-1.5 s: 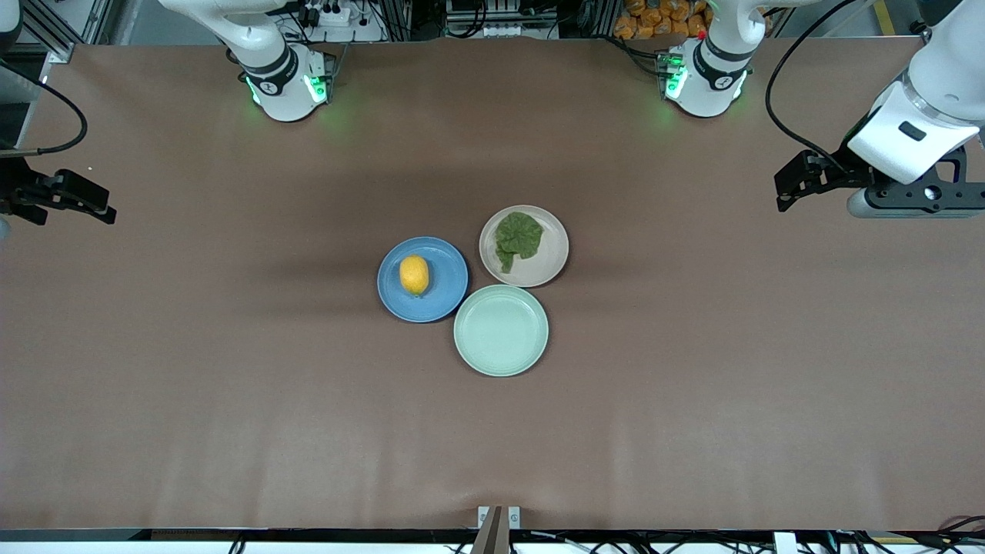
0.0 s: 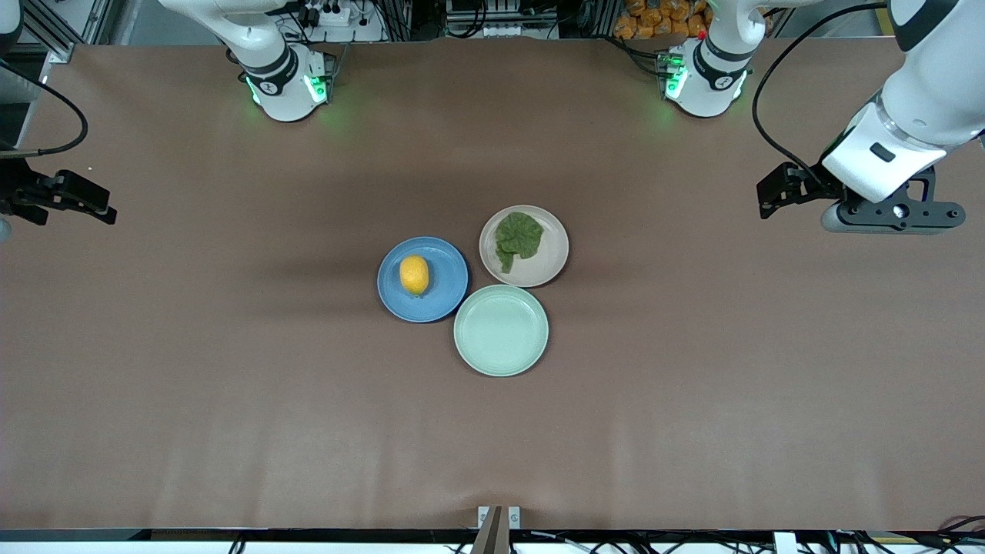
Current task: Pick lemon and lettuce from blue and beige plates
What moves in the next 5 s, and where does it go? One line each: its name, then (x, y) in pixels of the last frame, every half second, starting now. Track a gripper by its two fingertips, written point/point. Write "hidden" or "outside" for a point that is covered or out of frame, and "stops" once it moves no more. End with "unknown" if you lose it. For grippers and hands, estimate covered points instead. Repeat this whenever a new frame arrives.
robot's left gripper: (765, 214)/(828, 216) (756, 219)/(818, 222) (719, 234)/(778, 238) (645, 264)/(698, 264) (590, 278)/(638, 272) (551, 288)/(594, 275) (523, 278)/(563, 264) (499, 253)/(538, 244) (496, 246)/(533, 238) (492, 243)/(529, 236) (490, 240)/(527, 233)

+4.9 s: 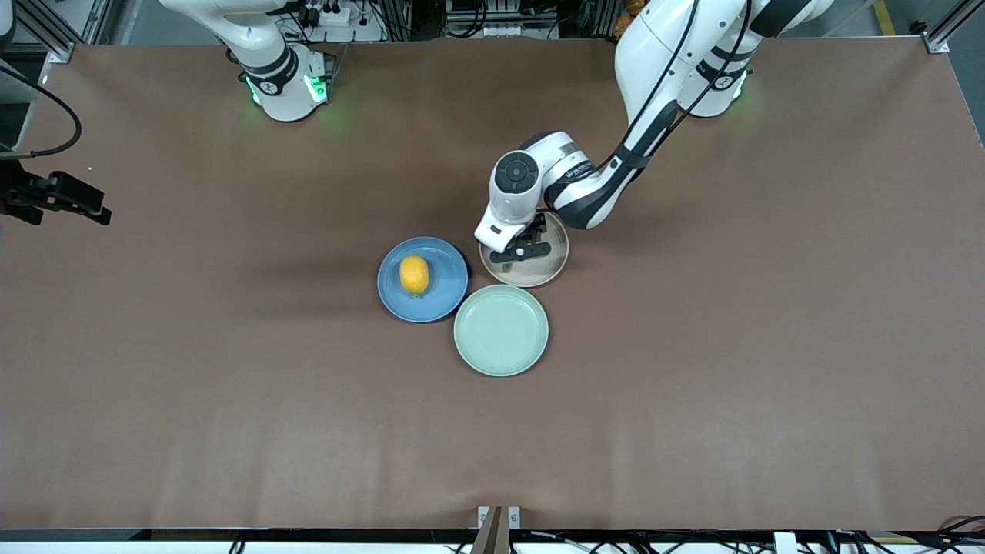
green lettuce leaf: (517, 239) (516, 241) (515, 243) (521, 249) (546, 264) (574, 278) (610, 292) (643, 304) (686, 318) (700, 320) (702, 321)
robot's left gripper: (491, 241)/(528, 235) (499, 239)/(520, 235) (510, 238)/(511, 237) (515, 236)/(517, 235) (542, 253)/(543, 252) (567, 267)/(569, 266) (606, 281)/(608, 280) (640, 292)/(642, 291) (683, 307)/(684, 307) (698, 309)/(699, 309) (698, 310)/(700, 309)

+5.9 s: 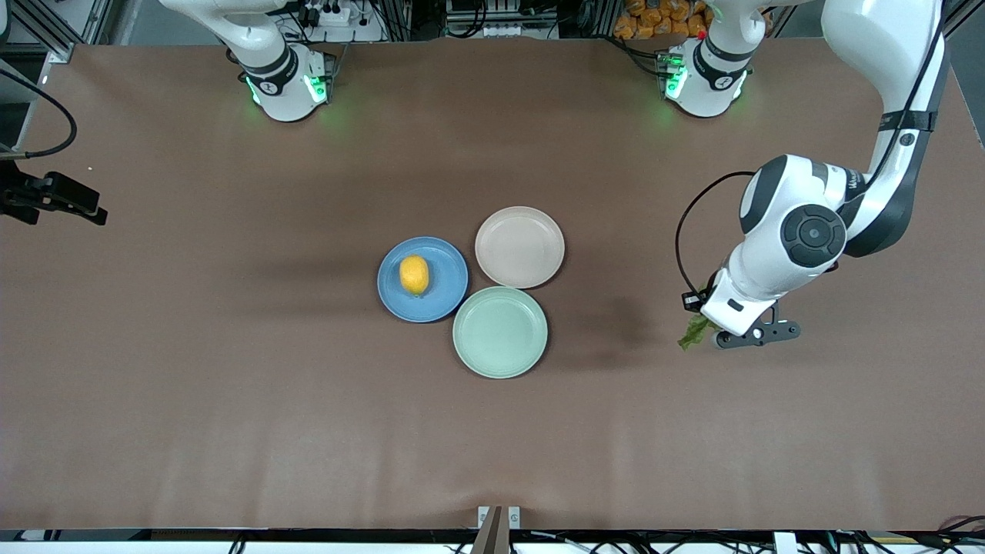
green lettuce leaf: (703, 322) (708, 314) (727, 316) (740, 317) (742, 317) (762, 320) (733, 324) (704, 327) (697, 328) stops
robot's left gripper: (703, 310)/(705, 310) (710, 303)/(712, 303) (724, 303)/(726, 303) (745, 310)/(747, 310) (741, 311)/(743, 311) (762, 314)/(764, 313) (739, 313)/(740, 313) (721, 311)/(746, 312) (733, 316)/(781, 316) (723, 288)/(771, 288) (738, 247)/(788, 243)
robot's right gripper: (40, 218)/(102, 219) (39, 218)/(102, 219) (39, 218)/(101, 219) (37, 218)/(100, 219) (72, 225)/(129, 223) (142, 250)/(197, 249) (253, 278)/(303, 279) (323, 275)/(368, 275) (370, 270)/(413, 270) (384, 273)/(425, 272) (396, 274)/(435, 274)

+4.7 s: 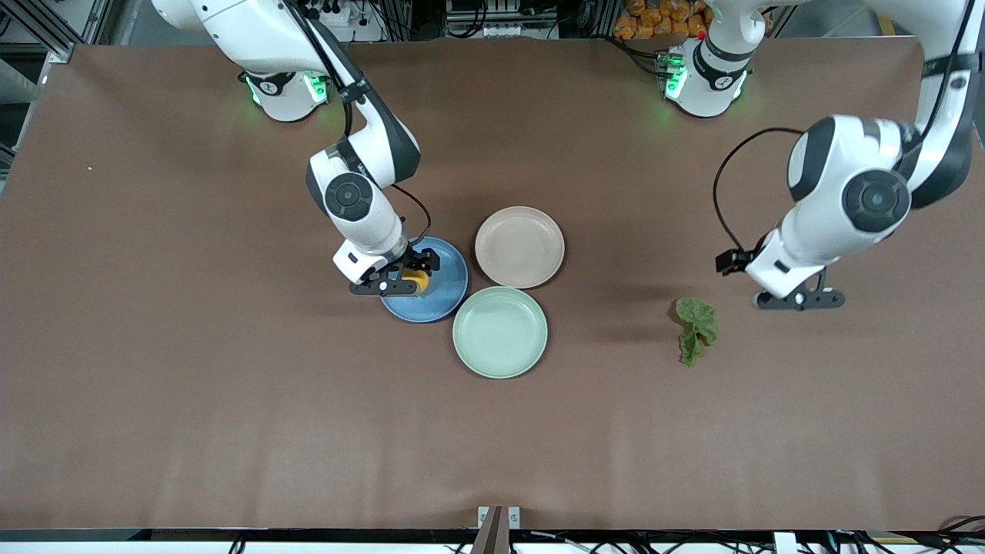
yellow lemon: (414, 275) (414, 275) (414, 275) (412, 276) (390, 281) (337, 289) (279, 299) (231, 305) (223, 312) (231, 314) (236, 314)
robot's left gripper: (727, 271)/(776, 269) (740, 234)/(790, 230) (778, 242)/(835, 237) (803, 231)/(865, 225) (806, 207)/(871, 201) (806, 178)/(874, 173) (794, 166)/(861, 167) stops
robot's right gripper: (388, 273)/(428, 272) (397, 274)/(436, 274) (398, 276)/(435, 275) (404, 276)/(428, 276) (387, 273)/(412, 274) (333, 282)/(359, 282) (272, 295)/(298, 294) (222, 302)/(248, 299) (215, 311)/(241, 308) (223, 312)/(248, 309) (228, 313)/(253, 310)

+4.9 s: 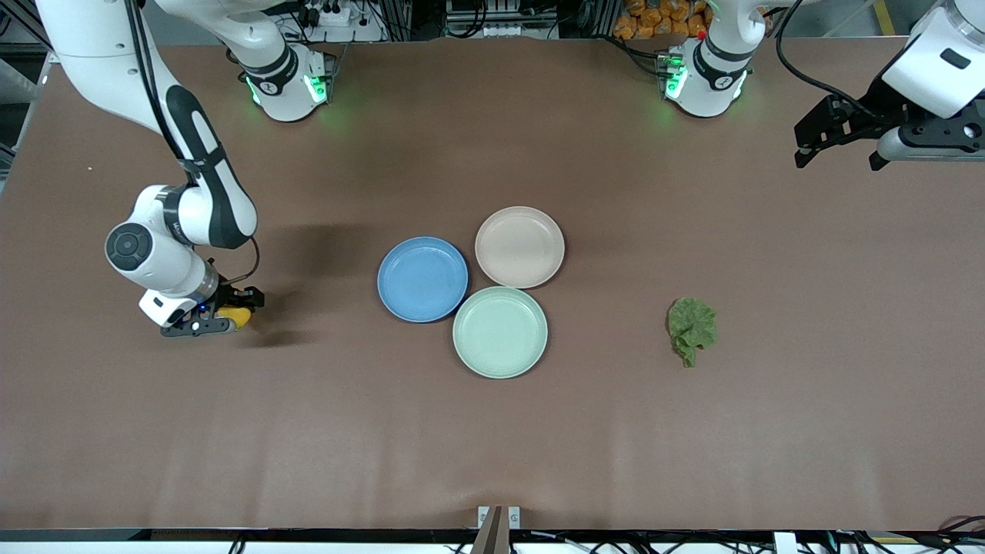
robot's right gripper: (228, 311)/(252, 309) (230, 316)/(255, 314) (222, 317)/(259, 314) (215, 319)/(255, 316) (199, 317)/(241, 314) (161, 296)/(207, 293) (102, 268)/(152, 266) (77, 237)/(134, 238) (49, 213)/(111, 212) (56, 210)/(119, 207) (56, 209)/(119, 206)

